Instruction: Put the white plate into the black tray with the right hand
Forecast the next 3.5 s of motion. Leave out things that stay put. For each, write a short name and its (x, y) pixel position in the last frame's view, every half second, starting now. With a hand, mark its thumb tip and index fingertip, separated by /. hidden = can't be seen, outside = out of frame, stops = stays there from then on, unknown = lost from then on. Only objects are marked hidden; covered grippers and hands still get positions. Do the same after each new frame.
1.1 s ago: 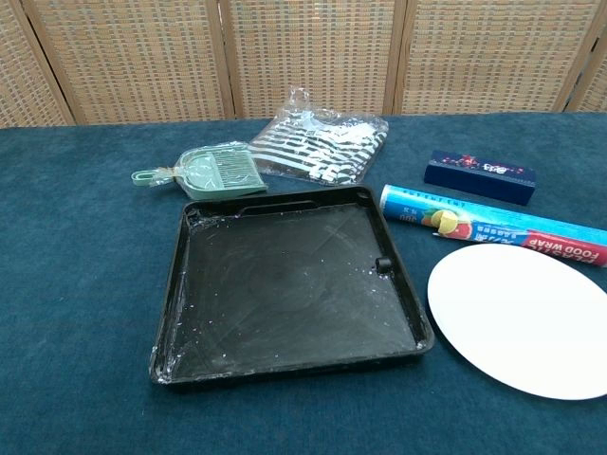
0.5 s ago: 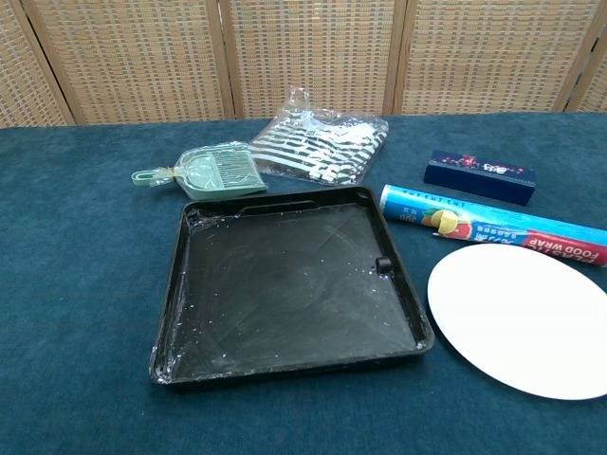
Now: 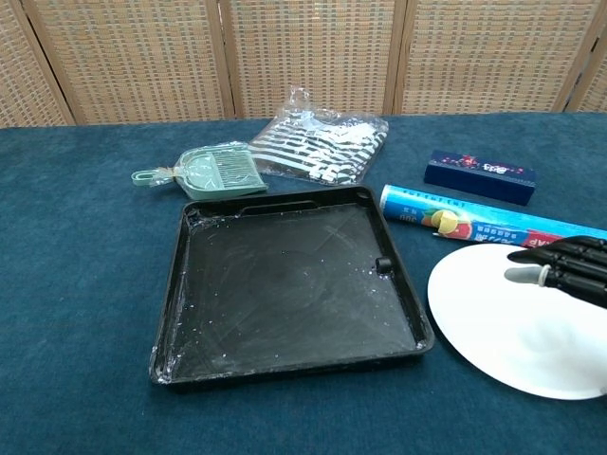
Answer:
white plate: (533, 321) (532, 317) (525, 297) (520, 267) (519, 213) (403, 156) (278, 188) (248, 241)
plastic food wrap roll: (498, 226) (498, 226) (498, 225) (498, 221) (496, 214) stops
five-fingered robot hand: (605, 389)/(505, 275) (593, 398)/(499, 300) (578, 343)/(522, 290) (569, 291)/(566, 283) (579, 222)/(580, 217) (451, 152)/(447, 143) (318, 170)/(307, 163) (309, 222)/(228, 182)

